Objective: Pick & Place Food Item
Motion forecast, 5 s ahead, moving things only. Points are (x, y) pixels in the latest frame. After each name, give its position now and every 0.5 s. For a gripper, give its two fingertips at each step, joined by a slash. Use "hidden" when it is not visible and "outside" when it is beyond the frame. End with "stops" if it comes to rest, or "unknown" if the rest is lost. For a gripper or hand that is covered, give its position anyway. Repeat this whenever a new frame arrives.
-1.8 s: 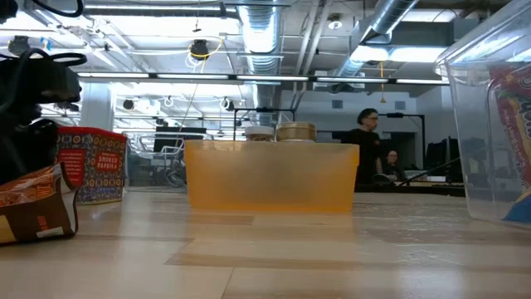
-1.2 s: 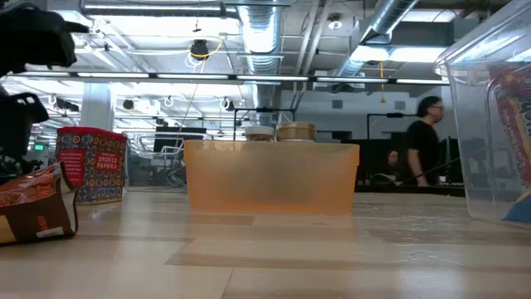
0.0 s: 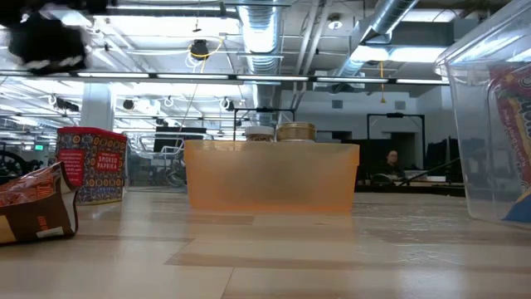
smoked paprika tin: (91, 165) (91, 165) (91, 165) (91, 165) (91, 162) (91, 148) (110, 112) (208, 98) (272, 102) (286, 133) (288, 141)
robot's left gripper: (61, 14)/outside (190, 35)/(156, 33) (124, 105)/(137, 94) (110, 118)/(143, 112) (89, 148)/(126, 142) (87, 155)/(102, 153) (122, 110)/(119, 95) (218, 94)/(214, 82) (284, 88)/(282, 80) (290, 123)/(286, 118) (294, 129)/(293, 124)

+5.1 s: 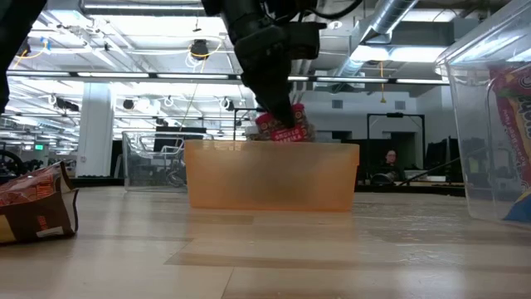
smoked paprika tin: (288, 143) (274, 158) (258, 164) (249, 166) stops
robot's left gripper: (291, 131)/(290, 126) (282, 146)/(280, 142) (266, 152)/(262, 148) (256, 154)/(251, 151) (256, 147)/(250, 142) (256, 56)/(249, 37) outside outside (134, 98)/(47, 35) (109, 140)/(7, 65) (90, 196)/outside

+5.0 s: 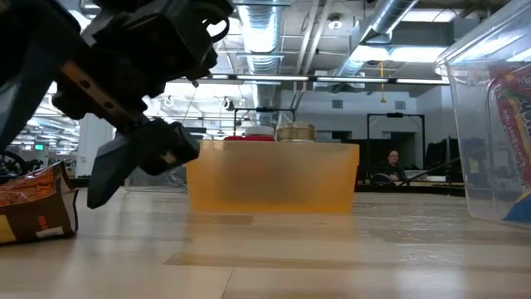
taco seasoning packet: (25, 208) (26, 211) (66, 185) (156, 122) (208, 88) hidden hidden hidden hidden hidden hidden
robot's left gripper: (90, 196)/outside (51, 179)/(38, 173) (93, 165)/(93, 164) (201, 55)/(201, 55) (255, 11)/(255, 11) outside outside outside outside outside outside

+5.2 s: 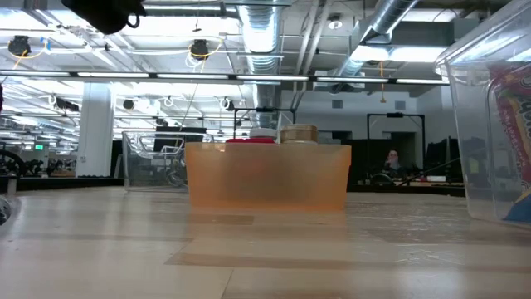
taco seasoning packet: hidden hidden hidden hidden (310, 33) (319, 54) (300, 84) (302, 110) (307, 128) (305, 139) (314, 157)
robot's right gripper: outside outside outside outside (320, 31)/(320, 31) (325, 35)/(325, 35) (296, 66)/(296, 66) (294, 75)/(294, 75) (311, 107)/(311, 107) (302, 113)/(302, 113) (315, 134)/(315, 134)

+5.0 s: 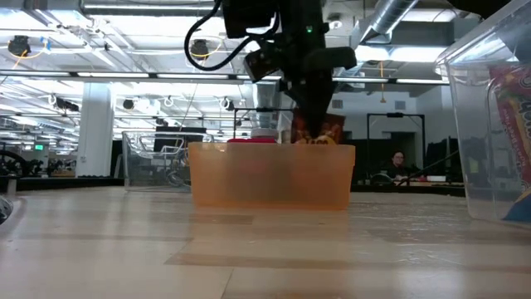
metal spoon: (2, 209) (2, 209) (2, 209) (2, 209) (2, 209) (7, 207) (35, 198) (62, 188) (106, 136) (163, 51) (179, 81)
robot's left gripper: outside outside outside outside outside/(185, 4) (105, 107)/(65, 91) (9, 206)/outside (35, 208)/(17, 212) (74, 155)/(73, 155) (187, 38)/(188, 38) (178, 65)/(178, 64)
robot's right gripper: (315, 134)/(315, 134) (303, 131)/(301, 130) (295, 88)/(291, 88) outside/(321, 1) outside outside outside outside outside outside outside

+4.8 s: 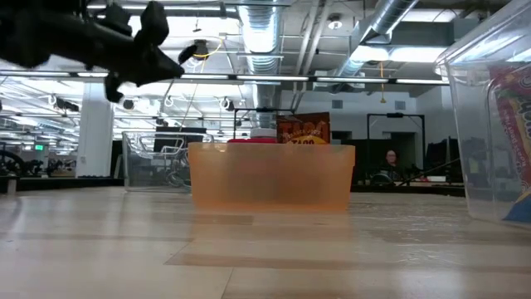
metal spoon: (174, 78) (186, 85) (180, 122) (170, 142) (171, 149) (177, 174) stops
robot's left gripper: (182, 71)/(182, 71) (187, 72)/(187, 72) (181, 111)/(181, 111) (171, 126)/(172, 126) (169, 128)/(173, 126) (171, 119)/(178, 114) (211, 42)/(208, 34) outside outside outside outside

